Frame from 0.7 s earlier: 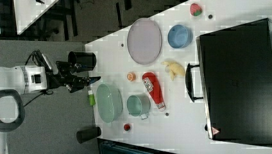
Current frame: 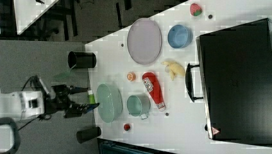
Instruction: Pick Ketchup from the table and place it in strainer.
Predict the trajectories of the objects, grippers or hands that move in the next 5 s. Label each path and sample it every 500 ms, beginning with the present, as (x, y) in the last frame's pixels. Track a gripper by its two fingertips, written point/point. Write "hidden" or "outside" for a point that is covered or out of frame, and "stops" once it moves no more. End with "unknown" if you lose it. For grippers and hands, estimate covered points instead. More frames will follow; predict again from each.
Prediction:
red ketchup bottle: (153, 90) (153, 90) (153, 90) (154, 90) (154, 90) (143, 88) (121, 86) (98, 84) (95, 100) (96, 109) (101, 107)
black robot gripper: (88, 89)/(99, 104) (121, 89)/(129, 95) (139, 85)/(144, 87) (145, 82)/(149, 83) (152, 83)/(156, 84) (144, 82)/(147, 83) (121, 80)/(124, 81) (97, 78)/(101, 79) (96, 95)/(99, 96) (93, 104)/(97, 105) (88, 98)/(94, 100)

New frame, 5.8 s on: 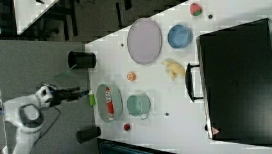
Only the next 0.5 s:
black robot gripper: (80, 88)/(89, 92) (75, 78)/(85, 89)

